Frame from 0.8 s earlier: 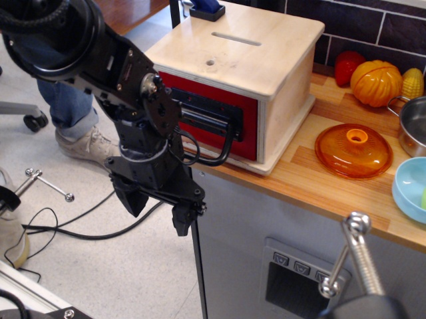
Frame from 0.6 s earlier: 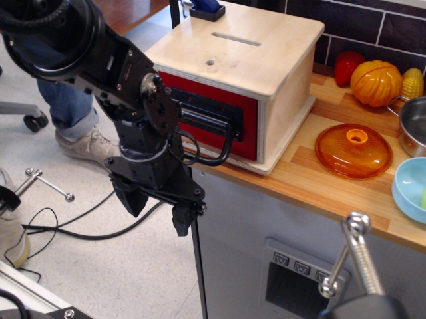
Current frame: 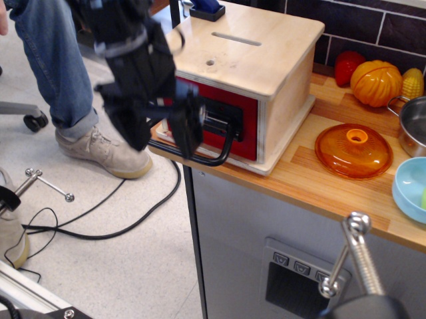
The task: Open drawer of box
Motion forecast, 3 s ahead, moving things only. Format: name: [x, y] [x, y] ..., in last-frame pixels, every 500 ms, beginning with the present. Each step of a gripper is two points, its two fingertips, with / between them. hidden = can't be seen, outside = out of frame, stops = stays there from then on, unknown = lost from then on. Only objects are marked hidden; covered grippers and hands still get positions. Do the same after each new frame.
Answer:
red-fronted wooden drawer: [205, 121] [205, 121] [202, 124] [197, 134] [190, 141] [186, 150] [183, 156]
black robot gripper: [139, 150]/[188, 158] [164, 118]/[212, 125] [163, 143]/[209, 154] [151, 172]/[196, 186] [132, 190]/[180, 207] [117, 210]/[166, 229] [108, 223]/[157, 242]

